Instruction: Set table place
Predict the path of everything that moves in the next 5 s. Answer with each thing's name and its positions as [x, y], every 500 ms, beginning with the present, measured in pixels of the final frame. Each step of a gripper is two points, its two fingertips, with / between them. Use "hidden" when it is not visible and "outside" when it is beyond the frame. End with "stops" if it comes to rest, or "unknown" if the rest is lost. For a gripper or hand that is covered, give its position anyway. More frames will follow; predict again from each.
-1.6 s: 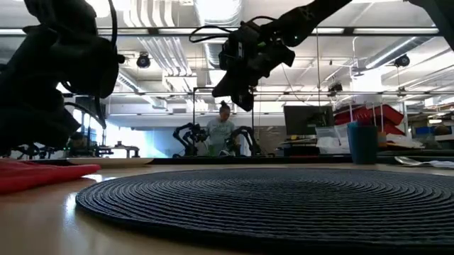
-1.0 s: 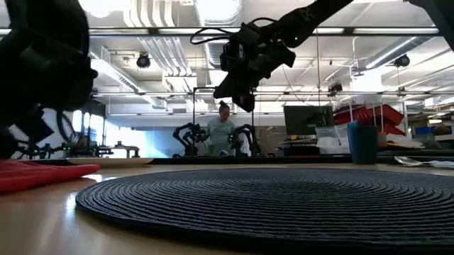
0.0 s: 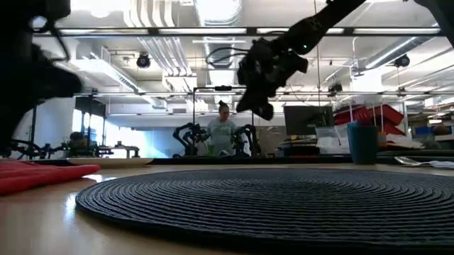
red cloth napkin: [34, 176] [43, 178] [51, 181] stops
left gripper: [4, 156]/[0, 154] [38, 157]/[33, 156] [73, 158]/[66, 158] [65, 159]/[58, 158] [48, 159]/[40, 158] [30, 159]/[23, 157] [13, 164]/[3, 163] [17, 166]/[6, 164] [11, 166]/[4, 164] [6, 164]/[0, 164] [72, 120]/[64, 119]
right gripper: [236, 110]/[239, 112] [248, 101]/[251, 103] [261, 92]/[264, 94] [270, 91]/[273, 93] [279, 92]/[282, 94] [288, 94]/[291, 96] stops

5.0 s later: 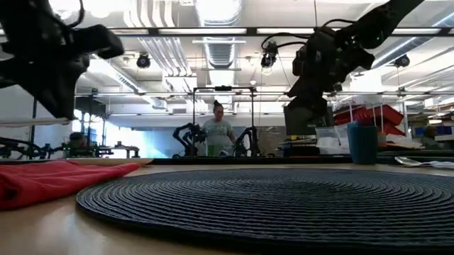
red cloth napkin: [53, 181] [53, 181] [53, 181] [53, 181] [49, 181] [31, 178] [25, 177] stops
metal fork: [35, 122] [50, 142] [65, 163] [69, 171] [62, 171] [33, 168] [25, 167] stops
patterned ceramic plate: [110, 162] [110, 162] [110, 162] [110, 162] [110, 162] [110, 162] [110, 162] [110, 162] [110, 162] [114, 162] [126, 162]
left gripper: [72, 120]/[64, 119] [77, 136]/[68, 136] [82, 152]/[72, 152] [81, 158]/[67, 159] [58, 167]/[45, 167] [6, 170]/[0, 169] outside outside [183, 79]/[179, 78] [140, 148]/[137, 147] [146, 160]/[142, 160]
right gripper: [287, 95]/[289, 98] [285, 94]/[288, 100] [284, 94]/[286, 103] [284, 94]/[285, 104] [284, 94]/[285, 104] [284, 94]/[286, 105] [283, 94]/[285, 103] [281, 94]/[283, 100] [282, 99]/[284, 103] [276, 91]/[279, 95] [282, 98]/[284, 101]

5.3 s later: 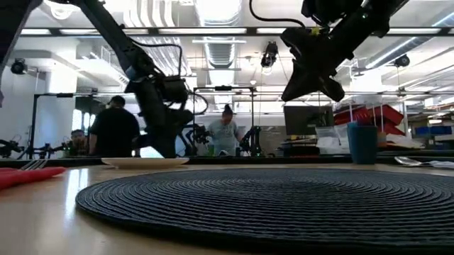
patterned ceramic plate: [145, 162] [192, 163] [210, 163] [210, 163] [210, 163] [212, 163] [214, 163] [219, 163] [222, 163] stops
left gripper: [175, 160]/[170, 160] [224, 159]/[219, 159] [226, 124]/[223, 124] [190, 126]/[184, 128] [174, 148]/[166, 153] [176, 153]/[168, 159] [178, 157]/[170, 161] [179, 157]/[174, 162] [180, 158]/[177, 163] [183, 154]/[177, 163] [186, 150]/[178, 163]
right gripper: [282, 98]/[284, 101] [282, 86]/[284, 89] [306, 58]/[309, 62] [332, 46]/[337, 52] [336, 53]/[343, 60] [335, 57]/[342, 63] stops

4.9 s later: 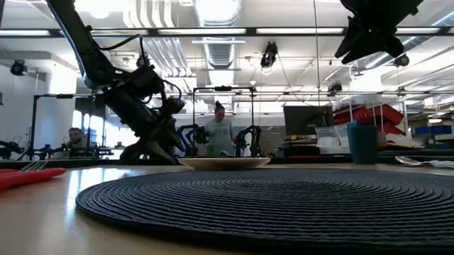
patterned ceramic plate: [224, 163] [224, 163] [225, 163] [229, 158] [238, 147] [247, 135] [220, 132] [229, 167] [234, 178] [234, 178] [193, 178]
round dark woven placemat: [284, 203] [284, 203] [284, 203] [279, 204] [267, 208] [255, 211] [255, 211] [262, 211] [259, 212] [259, 212] [244, 212]
left gripper: [185, 151]/[177, 163] [191, 147]/[180, 163] [193, 151]/[182, 165] [197, 150]/[187, 161] [206, 139]/[198, 148] [216, 129]/[210, 135] [197, 120]/[192, 126] [203, 139]/[195, 143] [208, 142]/[199, 145] [244, 68]/[236, 71] [255, 29]/[247, 31]
right gripper: [335, 57]/[342, 63] [335, 57]/[342, 63] [335, 58]/[342, 63] [336, 59]/[343, 65] [338, 62]/[346, 68] [340, 65]/[348, 71] [353, 75]/[359, 82] [366, 99]/[373, 106] [383, 119]/[391, 125] [425, 147]/[434, 151] [374, 163]/[384, 166]

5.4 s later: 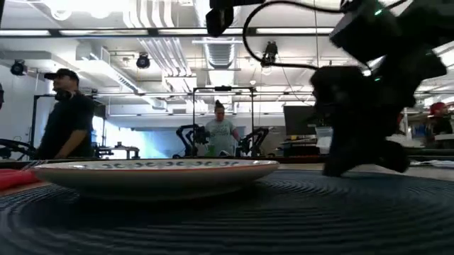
patterned ceramic plate: [156, 178] [189, 173] [200, 172] [231, 170] [206, 171] [188, 172] stops
round dark woven placemat: [231, 211] [263, 196] [273, 193] [298, 187] [281, 193] [264, 196] stops
left gripper: [261, 1]/[254, 3] [251, 20]/[245, 23] [248, 28]/[242, 32] [248, 35]/[242, 38] [248, 41]/[243, 44] [250, 40]/[244, 43] [250, 39]/[245, 43] [245, 47]/[240, 50] [237, 59]/[233, 63] [235, 63]/[231, 67] [232, 71]/[228, 74]
right gripper: [323, 174]/[335, 176] [304, 170]/[312, 172] [306, 169]/[314, 171] [326, 149]/[332, 153] [340, 169]/[348, 171] [333, 171]/[340, 173] [313, 105]/[319, 109] [335, 99]/[339, 102] [383, 134]/[388, 134] [423, 159]/[431, 158] [420, 150]/[433, 151]

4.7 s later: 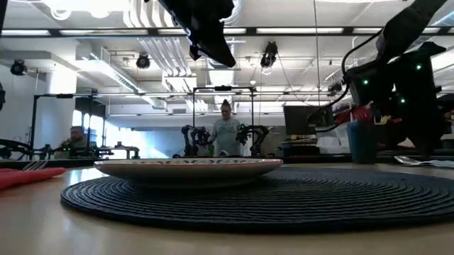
metal spoon: [420, 162] [420, 162] [420, 162] [417, 162] [403, 163] [395, 163] [386, 162] [383, 163] [383, 163] [384, 164] [389, 164]
white napkin: [440, 164] [440, 164] [438, 164] [421, 164] [352, 164] [342, 164] [331, 164] [329, 164] [333, 165] [339, 165] [348, 166]
left gripper: [235, 63]/[231, 67] [230, 76]/[226, 79] [230, 77]/[226, 81] [230, 78]/[226, 81] [229, 79]/[226, 82] [226, 84]/[222, 87] [223, 89]/[218, 92] [221, 90]/[217, 93] [220, 89]/[216, 92] [220, 88]/[216, 91] [217, 94]/[213, 98]
right gripper: [423, 159]/[431, 158] [419, 145]/[434, 147] [427, 153]/[440, 154] [430, 162]/[440, 162] [407, 166]/[414, 166] [365, 163]/[372, 163] [322, 159]/[329, 159] [312, 159]/[319, 159] [324, 162]/[331, 162] [337, 163]/[344, 163] [347, 158]/[354, 159]

